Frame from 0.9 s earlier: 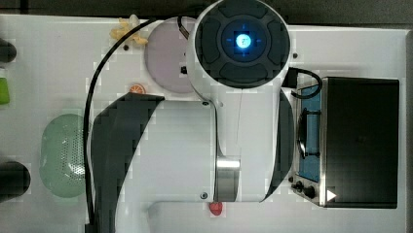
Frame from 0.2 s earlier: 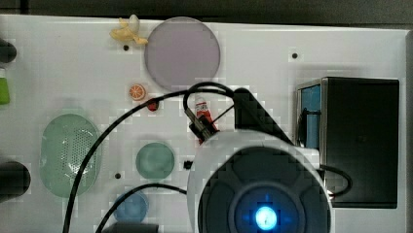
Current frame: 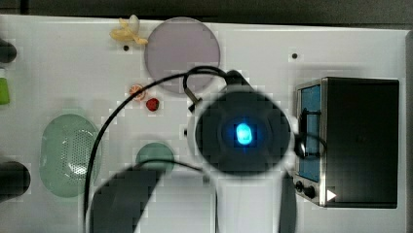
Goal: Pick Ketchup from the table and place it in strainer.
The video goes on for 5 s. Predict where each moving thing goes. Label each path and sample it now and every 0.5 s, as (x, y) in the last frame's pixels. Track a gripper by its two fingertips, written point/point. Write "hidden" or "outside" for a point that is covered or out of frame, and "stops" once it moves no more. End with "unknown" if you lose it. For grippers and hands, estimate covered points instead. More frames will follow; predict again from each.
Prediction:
red ketchup bottle: hidden hidden (205, 126) (205, 126) (207, 126) (209, 125) (213, 124) (193, 126) (156, 130) (102, 136) (78, 143)
gripper: (236, 155)/(206, 120) (227, 141)/(196, 127) (227, 124)/(196, 125) (226, 130)/(198, 134) (221, 141)/(196, 144) (220, 140)/(202, 142) (225, 139)/(203, 142) (216, 147)/(189, 150) (164, 145)/(136, 149) (108, 146)/(82, 149) (75, 160)/(51, 159)

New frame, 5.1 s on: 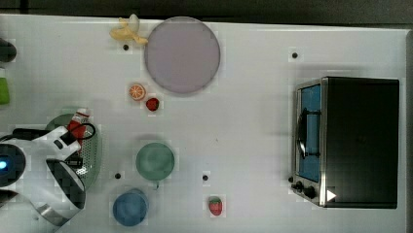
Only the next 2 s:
red ketchup bottle: (73, 145) (77, 149) (77, 153) stops
gripper: (74, 162)/(50, 160) (77, 166)/(50, 163) (81, 162)/(50, 156) (74, 144)/(37, 130) (127, 125)/(90, 94)

